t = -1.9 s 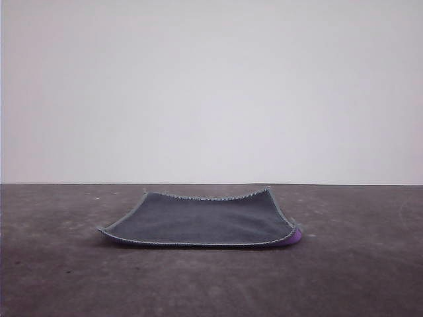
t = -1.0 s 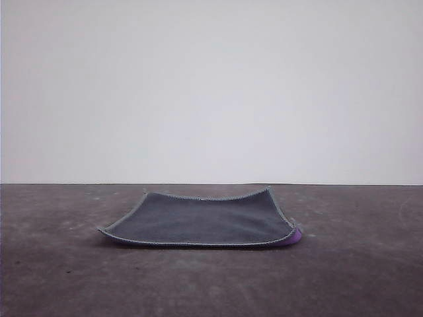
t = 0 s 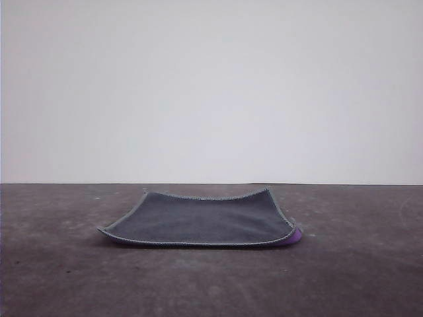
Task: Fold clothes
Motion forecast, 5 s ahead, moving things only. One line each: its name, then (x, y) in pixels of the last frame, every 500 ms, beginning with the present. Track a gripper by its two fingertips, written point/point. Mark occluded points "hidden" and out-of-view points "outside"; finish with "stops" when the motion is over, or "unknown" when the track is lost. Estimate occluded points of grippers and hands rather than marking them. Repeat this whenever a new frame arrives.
robot's left gripper: outside outside (52, 86)/(52, 86) (63, 148)/(65, 147) (57, 144)/(82, 131) (77, 145)/(100, 131) (122, 165)/(142, 152) (140, 203)/(159, 190) (163, 201)/(172, 194) (171, 200)/(171, 200) (166, 191)/(166, 190)
robot's right gripper: outside outside (386, 75)/(386, 75) (364, 131)/(364, 131) (347, 122)/(371, 135) (327, 122)/(349, 135) (279, 158)/(298, 170) (249, 179)/(267, 191) (250, 196)/(258, 202) (254, 198)/(254, 198) (255, 187)/(255, 187)

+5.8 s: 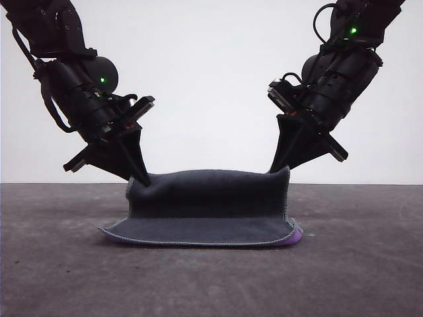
gray and purple cloth: (206, 210) (208, 212) (206, 212) (206, 213) (201, 223) (200, 227) (200, 227) (200, 227) (200, 227) (200, 226) (192, 225)
robot's left gripper: (156, 189)/(156, 189) (146, 198)/(146, 198) (139, 201)/(139, 200) (122, 211)/(145, 193) (112, 214)/(149, 187) (96, 163)/(131, 137) (51, 136)/(90, 116) stops
robot's right gripper: (268, 176)/(268, 176) (271, 181)/(271, 181) (275, 181)/(275, 181) (273, 173)/(288, 188) (267, 172)/(300, 201) (294, 132)/(328, 162) (338, 92)/(379, 120) (294, 174)/(326, 205) (275, 202)/(303, 227) (259, 211)/(278, 229) (261, 218)/(261, 218)

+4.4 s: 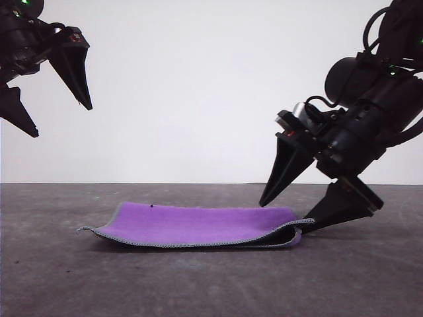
gray and purple cloth: (200, 227) (197, 225) (177, 222) (168, 215) (161, 214) (154, 217) (155, 221) stops
robot's left gripper: (52, 135)/(91, 115) (52, 135)/(91, 115) (53, 135)/(91, 115) (53, 135)/(91, 115) (53, 135)/(91, 115) (53, 134)/(91, 115) (53, 134)/(91, 115) (24, 142)/(67, 125) (1, 96)/(47, 77) outside/(28, 68) (3, 82)/(4, 81)
robot's right gripper: (262, 208)/(286, 230) (267, 224)/(267, 224) (203, 189)/(203, 189) (163, 186)/(163, 186) (138, 185)/(138, 185) (128, 170)/(146, 198) (135, 135)/(157, 176) (282, 123)/(316, 137) (363, 30)/(401, 39) (393, 120)/outside (409, 117)/(410, 117)

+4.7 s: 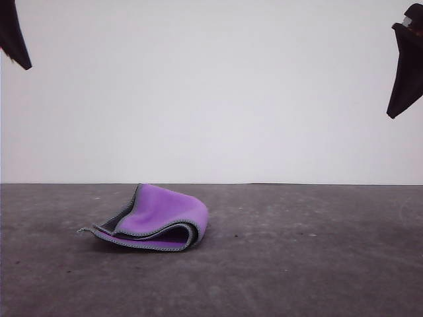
robot's left gripper: outside/(21, 74) (4, 82)/(4, 81) (4, 81)/(5, 81) outside outside outside stops
robot's right gripper: (393, 113)/outside (409, 117)/(410, 117) (409, 117)/(410, 117) (409, 117)/(410, 117) (409, 117)/(410, 117) (409, 117)/(410, 117) (408, 116)/(409, 116) (419, 58)/(419, 58) outside outside outside

